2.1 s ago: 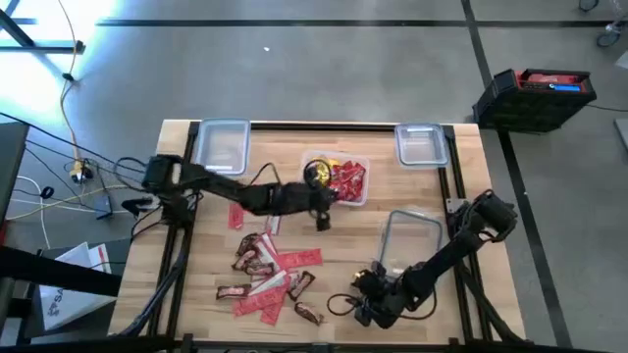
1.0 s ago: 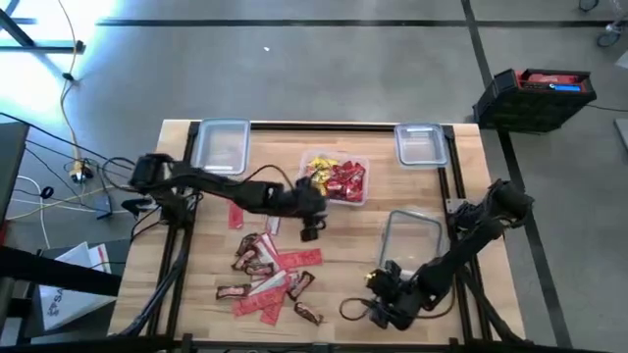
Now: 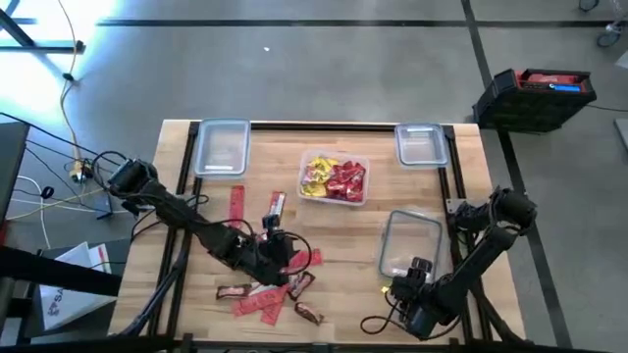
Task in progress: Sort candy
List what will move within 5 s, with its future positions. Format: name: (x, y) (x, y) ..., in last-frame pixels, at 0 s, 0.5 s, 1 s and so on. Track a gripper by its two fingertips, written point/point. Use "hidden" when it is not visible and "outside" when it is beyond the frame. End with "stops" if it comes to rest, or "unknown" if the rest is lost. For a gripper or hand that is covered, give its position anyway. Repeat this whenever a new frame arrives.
clear lid with blue rim: (410, 245) (410, 245) (411, 243) (412, 245) (392, 239) (355, 232) (328, 213) (317, 184) (306, 179) (298, 171) (282, 172)
left gripper: (278, 274)/(286, 261) (269, 277)/(280, 265) (269, 277)/(280, 265) (268, 277)/(277, 261) (272, 270)/(276, 253) (280, 257)/(279, 244) (286, 239)/(284, 228) (289, 219)/(285, 209) (287, 210)/(282, 200) (286, 211)/(280, 202) (289, 215)/(280, 206)
right gripper: (396, 277)/(408, 272) (398, 276)/(408, 272) (401, 273)/(406, 271) (401, 272)/(405, 272) (393, 262)/(396, 260) (375, 246)/(377, 243) (348, 223)/(349, 219) (327, 195)/(329, 191) (320, 183)/(322, 179) (316, 175)/(317, 171) (305, 175)/(306, 171)

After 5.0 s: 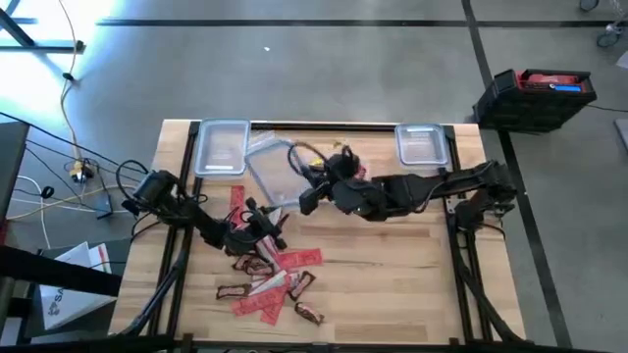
clear container of gold and red candies: (334, 179) (334, 179) (334, 179) (339, 176) (349, 169) (355, 171) (355, 171) (350, 179) (342, 193) stops
clear lid with blue rim: (282, 172) (292, 173) (327, 185) (332, 170) (335, 151) (348, 157) (351, 166) (347, 183) (334, 203) (340, 193) (346, 192)
left gripper: (289, 215)/(280, 206) (285, 213)/(278, 204) (298, 202)/(292, 193) (295, 199)/(290, 190) (289, 185)/(285, 176) (290, 187)/(286, 178) (290, 188)/(286, 179) (291, 191)/(287, 182) (289, 196)/(286, 186) (299, 189)/(295, 179) (307, 187)/(307, 175)
right gripper: (305, 175)/(306, 171) (331, 176)/(331, 173) (344, 181)/(344, 177) (349, 170)/(349, 166) (358, 155)/(359, 151) (369, 175)/(371, 171) (376, 183)/(378, 179) (372, 195)/(373, 191) (363, 204)/(363, 200) (371, 199)/(371, 195) (375, 203)/(375, 199)

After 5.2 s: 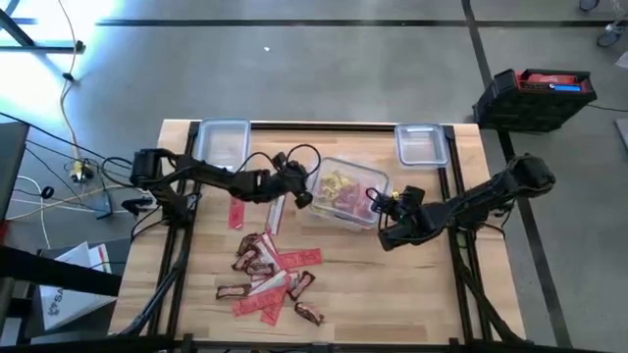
clear container of gold and red candies: (345, 194) (343, 195) (338, 197) (335, 202) (332, 207) (329, 210) stops
clear lid with blue rim: (349, 191) (344, 195) (338, 194) (337, 198) (336, 203) (332, 208) (329, 212) stops
left gripper: (310, 186)/(313, 174) (307, 185)/(310, 173) (306, 183)/(309, 171) (306, 182)/(310, 170) (306, 181)/(310, 170) (306, 181)/(310, 170) (302, 180)/(306, 169) (281, 202)/(284, 191) (274, 217)/(278, 206) (282, 208)/(286, 197) (289, 195)/(288, 184)
right gripper: (376, 205)/(377, 201) (371, 205)/(372, 201) (366, 206)/(367, 202) (362, 216)/(364, 212) (359, 225)/(362, 221) (352, 232)/(355, 227) (350, 239)/(355, 230) (359, 244)/(362, 232) (368, 217)/(367, 204) (364, 202)/(362, 191) (361, 212)/(359, 200)

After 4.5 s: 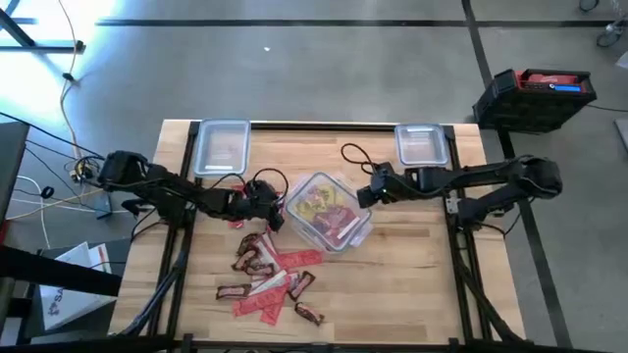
left gripper: (282, 209)/(286, 197) (288, 195)/(288, 185) (296, 184)/(292, 174) (298, 182)/(294, 173) (291, 197)/(288, 187) (287, 204)/(286, 194) (285, 205)/(285, 195) (284, 207)/(284, 196) (285, 206)/(285, 195) (295, 211)/(294, 200) (298, 209)/(297, 198)
right gripper: (364, 202)/(362, 190) (361, 211)/(359, 199) (361, 218)/(358, 206) (361, 217)/(359, 206) (351, 214)/(353, 201) (336, 216)/(342, 201) (331, 217)/(338, 201) (341, 218)/(346, 201) (357, 221)/(359, 200) (353, 219)/(354, 199) (347, 222)/(350, 199)

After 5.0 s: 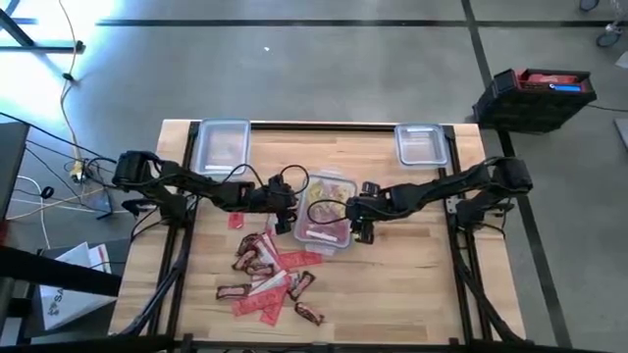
clear container of gold and red candies: (326, 212) (326, 211) (328, 210) (339, 233) (347, 249) (347, 250) (343, 249) (344, 233) (344, 229) (345, 229) (394, 261)
clear lid with blue rim: (326, 211) (326, 210) (328, 209) (339, 233) (347, 249) (347, 250) (343, 249) (344, 233) (344, 229) (345, 229) (394, 261)
left gripper: (298, 209)/(297, 198) (300, 210)/(300, 199) (302, 197)/(305, 187) (298, 198)/(301, 189) (298, 219)/(300, 209) (302, 238)/(304, 227) (305, 239)/(307, 228) (302, 230)/(304, 220) (301, 231)/(303, 221) (289, 239)/(292, 227) (275, 233)/(275, 220)
right gripper: (347, 222)/(350, 199) (347, 224)/(352, 200) (350, 235)/(360, 209) (353, 241)/(365, 215) (363, 251)/(374, 226) (375, 264)/(384, 240) (369, 264)/(378, 241) (371, 252)/(379, 225) (351, 247)/(359, 218) (329, 240)/(337, 213) (370, 263)/(382, 236)

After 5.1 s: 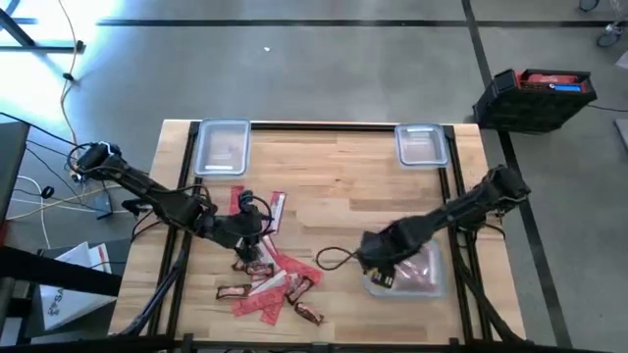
clear container of gold and red candies: (403, 267) (423, 280) (423, 280) (424, 293) stops
clear lid with blue rim: (403, 267) (423, 280) (423, 280) (424, 293) stops
small empty clear container: (421, 145) (421, 145) (421, 145) (421, 145) (421, 145) (421, 145) (421, 145) (418, 145) (402, 144) (386, 149) (369, 162)
left gripper: (272, 231)/(272, 219) (275, 227)/(275, 215) (273, 233)/(273, 221) (274, 233)/(274, 220) (274, 232)/(274, 219) (274, 231)/(274, 218) (275, 229)/(275, 216) (278, 230)/(278, 217) (281, 227)/(280, 215) (283, 224)/(282, 212) (284, 219)/(283, 207)
right gripper: (378, 268)/(391, 241) (390, 259)/(400, 232) (392, 257)/(403, 231) (401, 268)/(411, 241) (398, 234)/(407, 209) (401, 166)/(405, 144) (403, 148)/(412, 135) (395, 154)/(401, 146) (382, 158)/(386, 152) (371, 163)/(374, 158) (363, 172)/(366, 167)

